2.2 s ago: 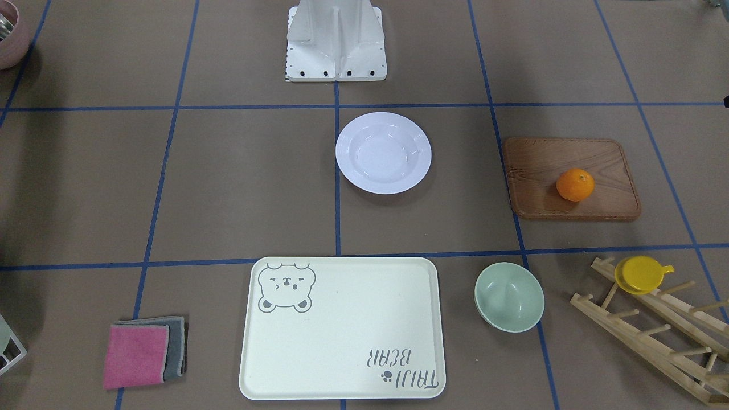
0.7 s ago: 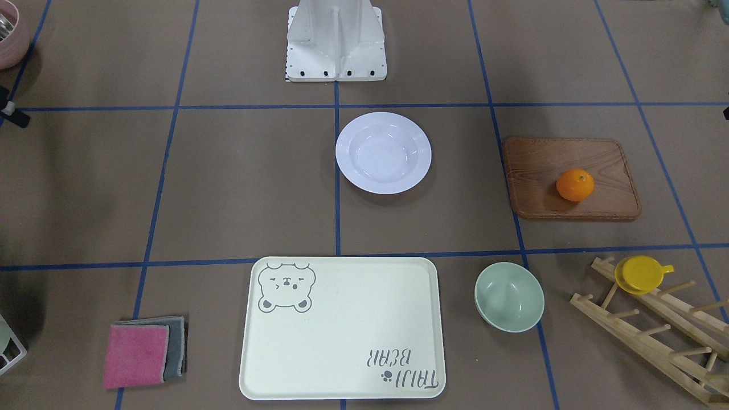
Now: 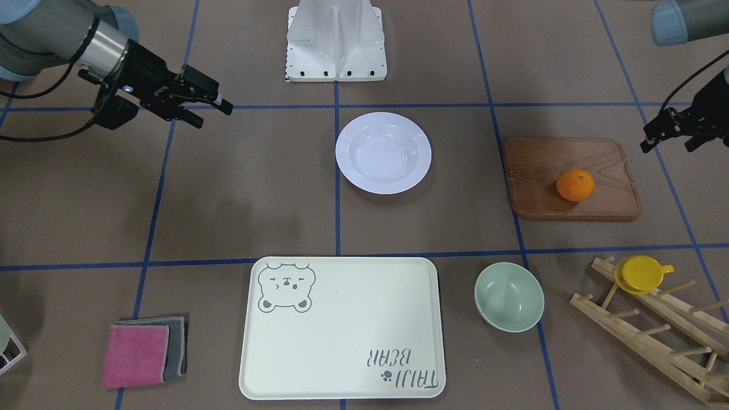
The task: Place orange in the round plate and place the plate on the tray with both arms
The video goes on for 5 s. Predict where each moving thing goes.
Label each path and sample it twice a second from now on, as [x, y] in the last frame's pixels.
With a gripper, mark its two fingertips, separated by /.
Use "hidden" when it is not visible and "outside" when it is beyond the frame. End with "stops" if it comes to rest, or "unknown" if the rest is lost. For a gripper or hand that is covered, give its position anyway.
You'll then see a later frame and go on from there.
orange: [575, 184] [575, 184] [575, 184] [575, 184] [554, 183] [529, 180] [504, 178] [471, 167] [438, 155] [406, 145] [404, 151]
robot's left gripper: [688, 149]/[646, 149] [638, 162]/[598, 162] [616, 180]/[578, 181] [604, 183]/[568, 184] [594, 189]/[561, 192] [579, 191]/[552, 194] [527, 185]/[500, 189] [457, 164]/[428, 169] [428, 150]/[399, 154] [423, 150]/[395, 154] [420, 156]/[393, 159]
robot's right gripper: [229, 112]/[201, 126] [292, 97]/[265, 111] [308, 90]/[282, 105] [312, 89]/[286, 103] [313, 88]/[287, 103] [325, 92]/[298, 107] [350, 120]/[322, 133] [351, 140]/[322, 150] [355, 150]/[326, 159] [363, 148]/[336, 160] [361, 146]/[337, 159]

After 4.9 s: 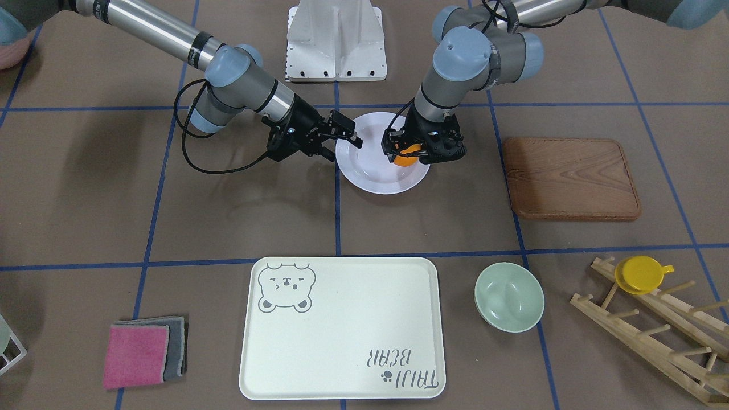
orange: [404, 150] [403, 153] [401, 154] [400, 156] [400, 157] [404, 157] [409, 162] [414, 171] [408, 205] [391, 264] [374, 323]
white round plate: [384, 153] [384, 153] [386, 153] [387, 153] [389, 152] [393, 151] [396, 154] [401, 162] [396, 195] [382, 251] [367, 308]
robot's left gripper: [421, 155]/[393, 158] [420, 157]/[393, 161] [419, 156]/[392, 159] [420, 154]/[386, 156] [420, 150]/[385, 152] [444, 146]/[408, 145] [453, 147]/[417, 146] [473, 152]/[435, 150] [518, 166]/[478, 160] [534, 172]/[494, 166] [536, 174]/[496, 167]
robot's right gripper: [362, 146]/[337, 160] [360, 146]/[336, 160] [364, 146]/[340, 160] [367, 147]/[346, 159] [365, 148]/[353, 156] [367, 146]/[357, 153] [366, 146]/[364, 147] [371, 153]/[369, 154] [368, 207]/[367, 208] [355, 265]/[354, 265] [340, 283]/[339, 283]

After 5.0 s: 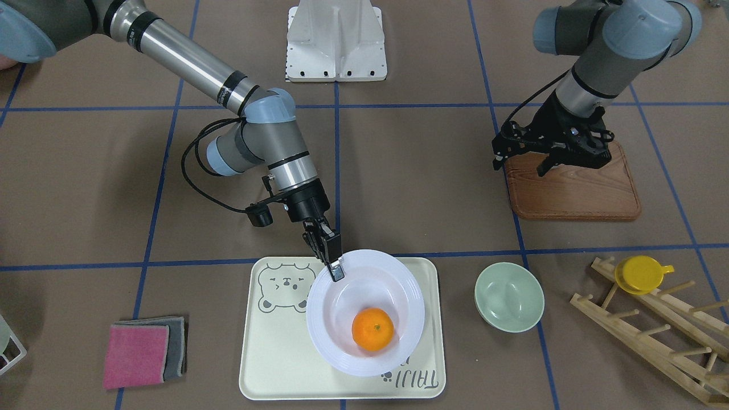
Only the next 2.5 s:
robot's left gripper: [537, 174]/[496, 167] [537, 174]/[496, 167] [541, 173]/[501, 167] [609, 177]/[566, 166] [684, 176]/[638, 165] outside/[704, 157]
robot's right gripper: [340, 284]/[339, 283] [348, 277]/[324, 271] [317, 242]/[275, 241] [239, 232]/[191, 238] [77, 197]/[15, 209] outside

